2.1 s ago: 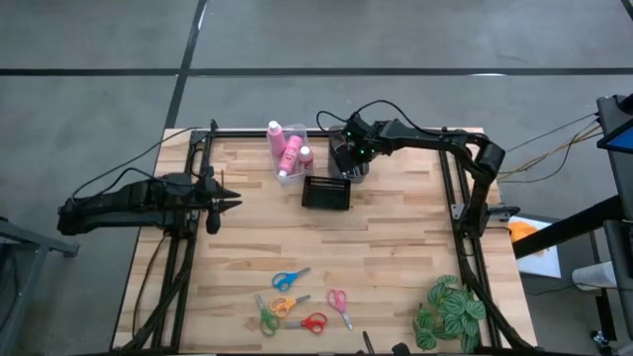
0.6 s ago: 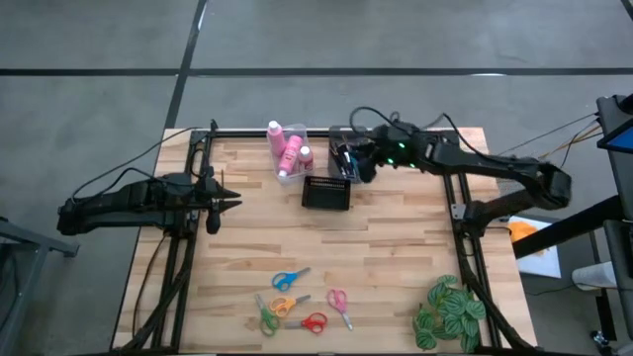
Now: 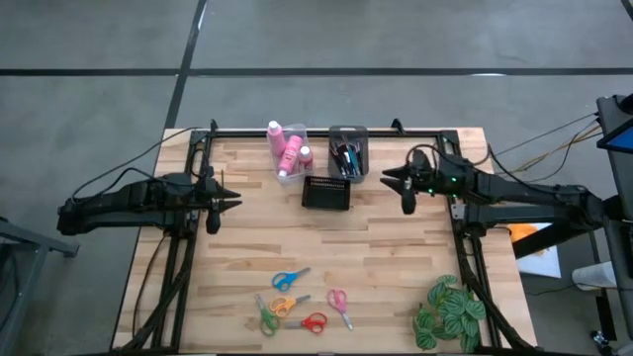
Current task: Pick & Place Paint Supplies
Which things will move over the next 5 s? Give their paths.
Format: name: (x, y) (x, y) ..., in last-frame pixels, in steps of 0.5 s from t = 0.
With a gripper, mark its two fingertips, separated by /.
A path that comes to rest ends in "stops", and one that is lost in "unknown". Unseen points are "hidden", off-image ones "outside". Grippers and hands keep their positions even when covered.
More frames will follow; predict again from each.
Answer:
robot's left gripper: (241, 195)/(242, 201) (241, 195)/(242, 201) (241, 195)/(242, 201) (241, 195)/(242, 201) (241, 185)/(243, 191) (240, 193)/(242, 195) (224, 198)/(230, 199) (218, 190)/(224, 191) (221, 191)/(227, 192) stops

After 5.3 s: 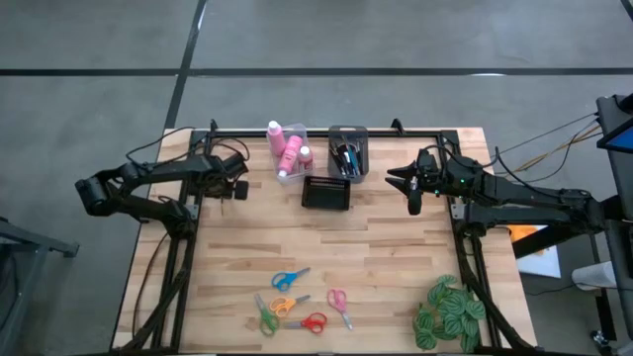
thin paintbrush: (223, 193) (223, 192) (225, 191) (231, 188) (242, 178) (254, 169) (275, 168) (310, 181) (344, 193) (357, 211) (354, 223)
robot's left gripper: (220, 194)/(225, 195) (223, 195)/(229, 196) (227, 195)/(231, 196) (229, 196)/(229, 196) (235, 192)/(235, 192) (248, 182)/(248, 182) (272, 155)/(272, 155) (309, 166)/(309, 166) (345, 192)/(345, 192) (357, 215)/(357, 215) (350, 228)/(350, 228)

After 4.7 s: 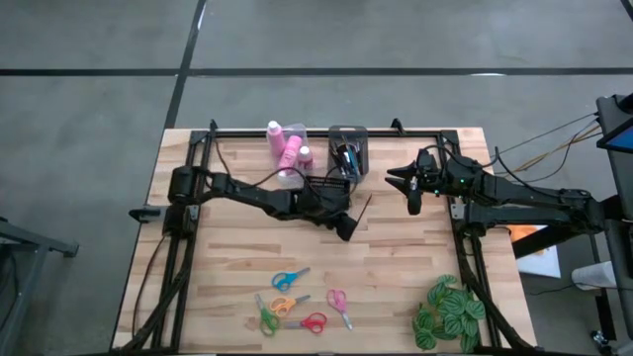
thin paintbrush: (358, 219) (351, 226) (353, 223) (352, 225) (347, 234) (344, 241) stops
robot's left gripper: (356, 223)/(356, 223) (349, 231)/(349, 231) (350, 228)/(350, 229) (349, 233)/(349, 233) (346, 239)/(346, 239) (341, 244)/(342, 244) (339, 244)/(341, 245) (341, 241)/(344, 243) (346, 213)/(348, 217) (318, 184)/(319, 190) (263, 183)/(263, 188)

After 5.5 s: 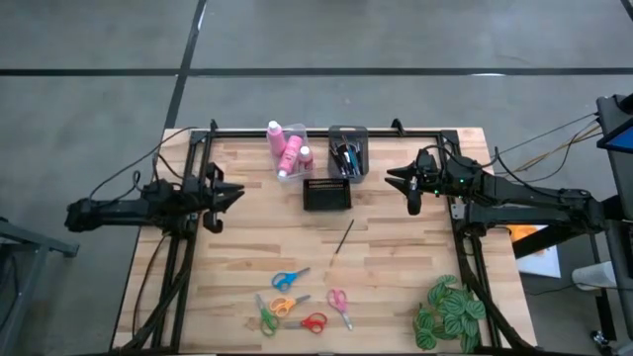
robot's left gripper: (244, 187)/(244, 192) (251, 194)/(251, 199) (251, 194)/(251, 199) (253, 199)/(254, 204) (254, 204)/(255, 209) stops
robot's right gripper: (385, 179)/(386, 173) (385, 179)/(386, 173) (385, 179)/(386, 173) (385, 179)/(386, 173) (385, 177)/(386, 171) (377, 192)/(377, 185) (354, 220)/(351, 213) (347, 244)/(342, 238) (345, 246)/(341, 240) (346, 242)/(342, 236) (345, 241)/(344, 239)

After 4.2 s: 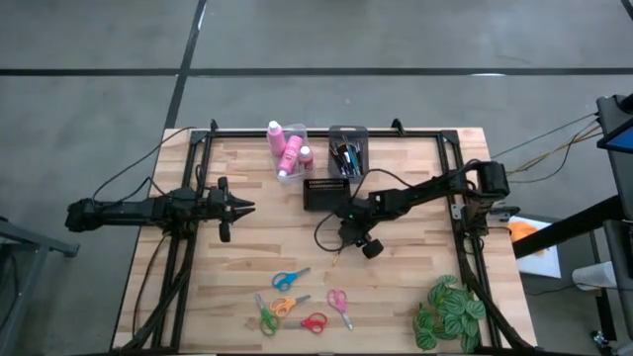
thin paintbrush: (345, 243) (346, 241) (348, 237) (349, 231) (350, 212) (352, 163) (349, 156) (346, 158) (344, 159) stops
robot's right gripper: (345, 246)/(341, 240) (346, 242)/(342, 236) (345, 241)/(345, 240) (344, 238)/(344, 238) (339, 225)/(339, 224) (349, 164)/(350, 164) (356, 151)/(356, 150) (352, 151)/(352, 151) (350, 152)/(353, 151) (346, 147)/(349, 145) (353, 153)/(354, 148)

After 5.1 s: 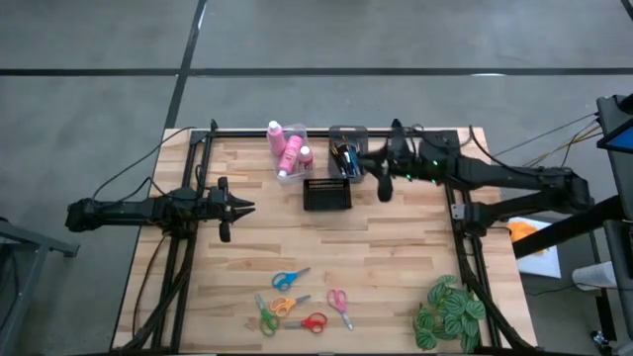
robot's right gripper: (355, 159)/(357, 154) (361, 199)/(361, 194) (356, 223)/(358, 218) (341, 266)/(345, 262) (343, 289)/(347, 285) (342, 293)/(348, 286) (342, 294)/(348, 287) (342, 295)/(348, 288) (344, 293)/(351, 287) (350, 288)/(354, 283) (352, 285)/(352, 284)

